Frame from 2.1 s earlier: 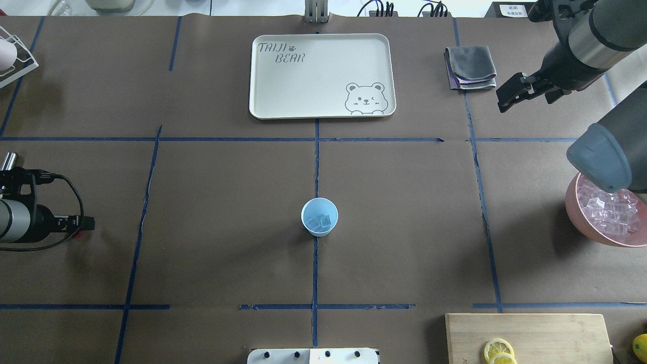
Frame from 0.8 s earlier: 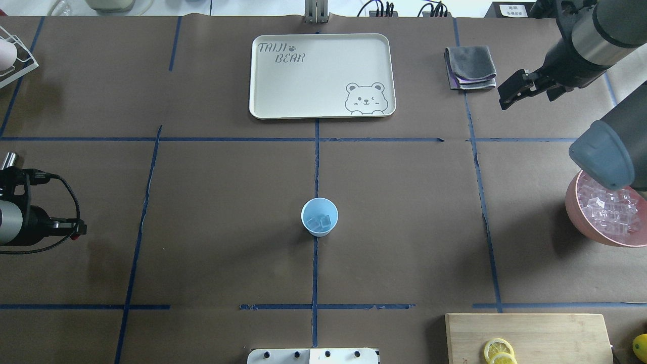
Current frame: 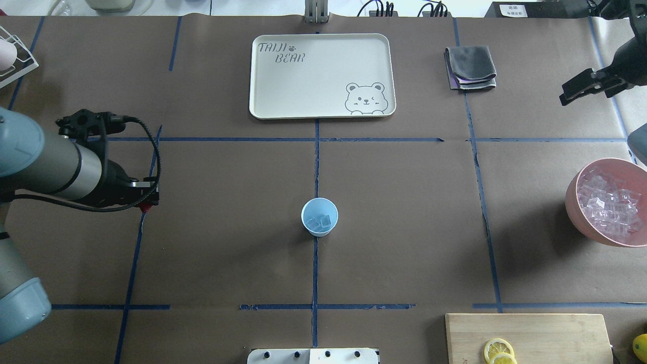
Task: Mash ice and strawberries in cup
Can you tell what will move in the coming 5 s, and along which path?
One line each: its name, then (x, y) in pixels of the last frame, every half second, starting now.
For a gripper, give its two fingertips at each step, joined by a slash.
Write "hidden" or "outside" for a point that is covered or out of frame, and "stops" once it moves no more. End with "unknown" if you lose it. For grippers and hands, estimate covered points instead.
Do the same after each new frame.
red strawberry: (145, 206) (229, 208) (280, 211) (305, 211) (317, 212) stops
robot's left gripper: (141, 202)/(157, 201) (223, 206)/(239, 202) (276, 207)/(291, 203) (302, 209)/(316, 205) (312, 211)/(326, 207) (306, 213)/(330, 206) (285, 209)/(326, 198) (205, 193)/(249, 190) (114, 181)/(158, 186) (18, 165)/(63, 172) outside/(26, 172)
robot's right gripper: (563, 102)/(604, 95) (645, 107)/outside outside outside outside outside outside outside outside outside outside

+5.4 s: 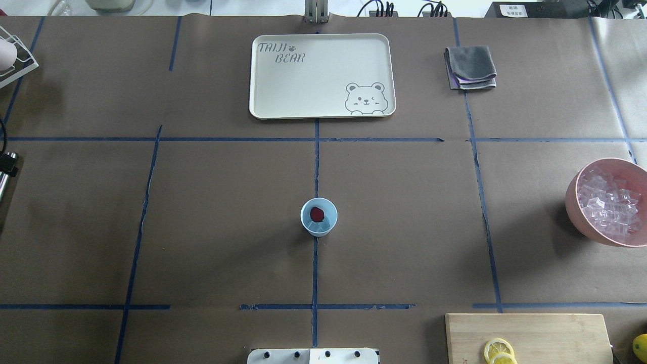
steel muddler with black tip: (2, 185) (2, 185) (2, 185) (2, 185) (2, 185) (2, 185) (2, 185) (2, 185) (2, 185) (3, 184) (20, 156)
robot's left gripper: outside/(15, 173) outside/(14, 171) outside/(16, 171) outside/(18, 171) outside/(19, 170) outside/(20, 171) outside/(20, 173) outside/(22, 172) outside/(22, 172) (6, 171)/(17, 172) (22, 154)/(32, 156)

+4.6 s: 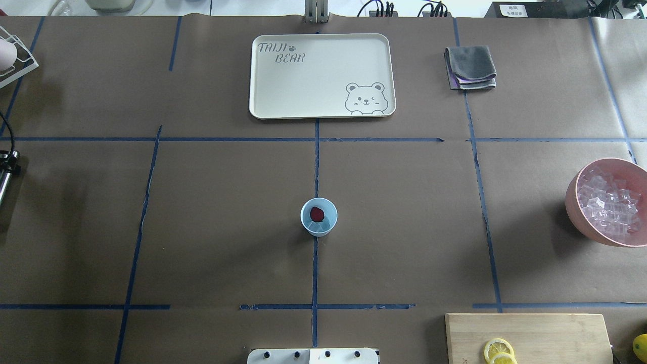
steel muddler with black tip: (3, 184) (24, 150) (46, 115) (94, 99) (151, 89) (199, 100) (239, 128) (279, 155) (308, 170) (316, 172) (317, 181)
robot's left gripper: (8, 170)/(19, 171) (28, 147)/(38, 148) (51, 92)/(62, 95) (86, 42)/(97, 45) (137, 33)/(147, 38) (212, 77)/(222, 82) (272, 132)/(283, 138) (287, 139)/(299, 146) (304, 143)/(315, 151) (314, 144)/(325, 151) (314, 156)/(325, 163)

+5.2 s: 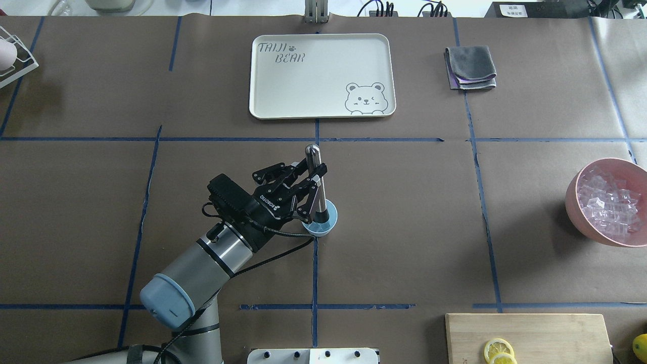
steel muddler with black tip: (317, 184) (317, 186) (317, 188) (316, 188) (317, 191) (317, 194) (318, 194) (318, 193) (318, 185) (308, 152) (265, 121)
robot's left gripper: (314, 158)/(325, 165) (314, 161)/(325, 168) (313, 162)/(324, 169) (313, 162)/(324, 170) (314, 165)/(324, 172) (315, 168)/(326, 176) (316, 169)/(326, 177) (316, 169)/(326, 176) (316, 161)/(327, 168) (309, 122)/(321, 129) (263, 82)/(273, 86)

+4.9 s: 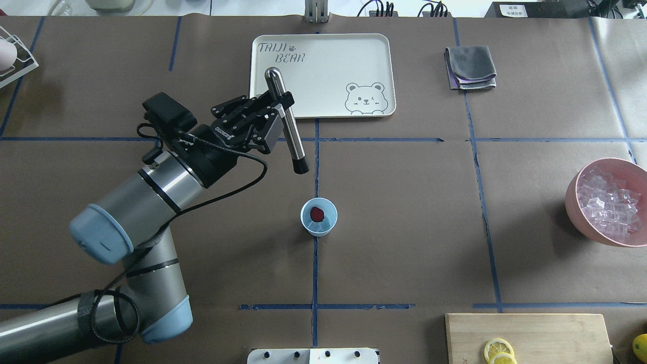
steel muddler with black tip: (287, 121) (200, 119) (113, 116) (54, 161) (21, 192) (7, 192) hidden hidden hidden hidden hidden
robot's left gripper: (280, 89)/(291, 95) (200, 65)/(208, 66) (108, 75)/(117, 73) (57, 135)/(66, 131) (28, 168)/(38, 167) (9, 178)/(19, 178) outside/(10, 179) outside outside/(1, 185) outside outside

